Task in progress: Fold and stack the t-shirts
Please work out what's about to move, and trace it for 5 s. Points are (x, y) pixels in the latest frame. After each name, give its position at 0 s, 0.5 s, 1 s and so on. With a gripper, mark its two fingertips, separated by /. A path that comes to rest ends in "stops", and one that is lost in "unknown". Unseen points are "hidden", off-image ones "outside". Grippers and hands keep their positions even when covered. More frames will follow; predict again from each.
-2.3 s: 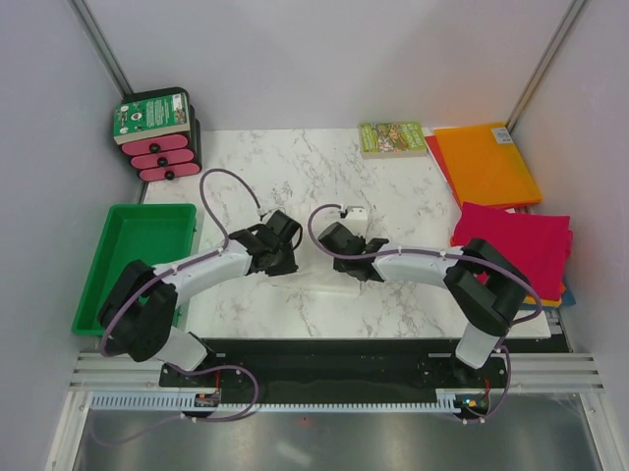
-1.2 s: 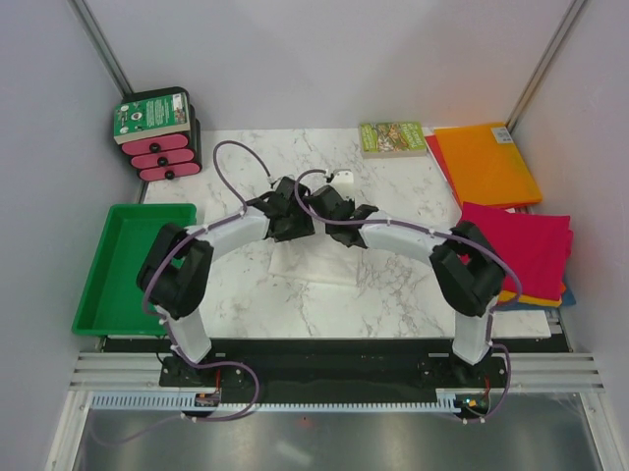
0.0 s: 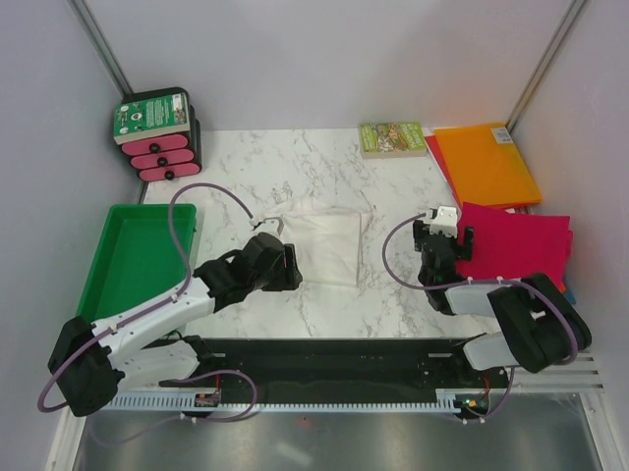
white folded t-shirt: (320, 244) (320, 244) (320, 244) (320, 244) (320, 244) (331, 244) (358, 252) (368, 252) stops
robot's left gripper: (282, 277)/(301, 277) (285, 281)/(304, 282) (288, 281)/(308, 283) (302, 238)/(323, 239) (280, 242)/(297, 240) (290, 244)/(305, 242) (323, 252)/(338, 251) (330, 246)/(344, 244) (329, 244)/(347, 238) (341, 235)/(356, 234) (369, 237)/(369, 237)
robot's right gripper: (431, 229)/(464, 233) (429, 227)/(462, 228) (428, 223)/(460, 225) (428, 223)/(460, 225) (423, 223)/(454, 222) (398, 194)/(426, 188) (386, 230)/(410, 226) (390, 241)/(416, 239) (391, 245)/(417, 243) (413, 208)/(428, 206) (416, 214)/(416, 214)

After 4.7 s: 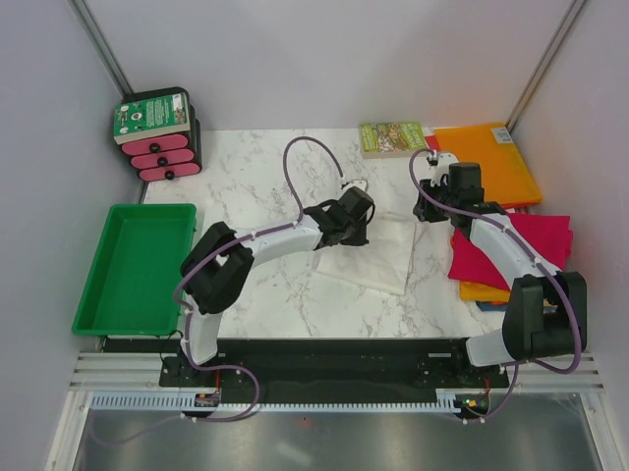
white folded t-shirt: (370, 252) (361, 236) (357, 228) (357, 228) (355, 228) (354, 231) (373, 232) (416, 204) (448, 194) (473, 195) (498, 220)
robot's left gripper: (362, 239)/(364, 239) (358, 224)/(358, 224) (344, 218)/(352, 217) (345, 212)/(353, 211) (341, 221)/(349, 220) (342, 226)/(349, 225) (333, 240)/(339, 240) (324, 256)/(330, 256) (318, 276)/(324, 276) (322, 280)/(328, 280) (327, 286)/(333, 286)
robot's right gripper: (414, 211)/(422, 210) (414, 219)/(415, 219) (390, 238)/(416, 235) (378, 222)/(401, 222) (372, 218)/(391, 219) (377, 231)/(377, 231) (401, 217)/(401, 217) (431, 181)/(431, 181) (467, 173)/(467, 173) (495, 172)/(495, 172) (518, 203)/(518, 203)

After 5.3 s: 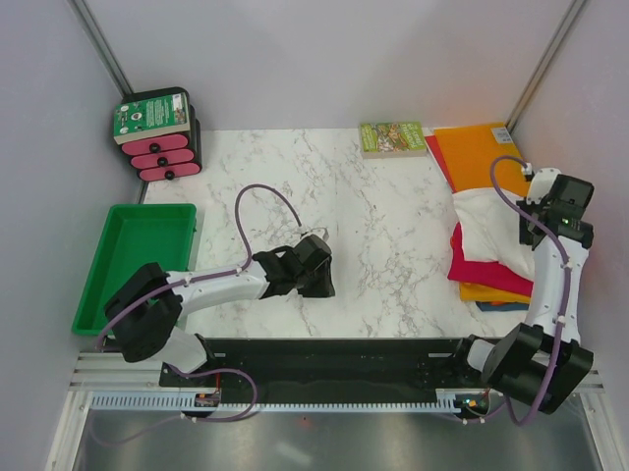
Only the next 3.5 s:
white folded t-shirt: (503, 231) (517, 232) (524, 231) stops
robot's left gripper: (328, 293)/(334, 293) (330, 297)/(336, 297) (335, 305)/(340, 306) (341, 308)/(347, 309) (342, 309)/(347, 310) (342, 309)/(347, 310) (337, 314)/(343, 315) (338, 318)/(344, 319)
robot's right gripper: (529, 234)/(529, 234) (560, 238)/(560, 238) (552, 227)/(583, 234) (508, 207)/(531, 208) (480, 251)/(493, 252) (477, 263)/(500, 261) (481, 201)/(520, 198) (408, 227)/(439, 214)

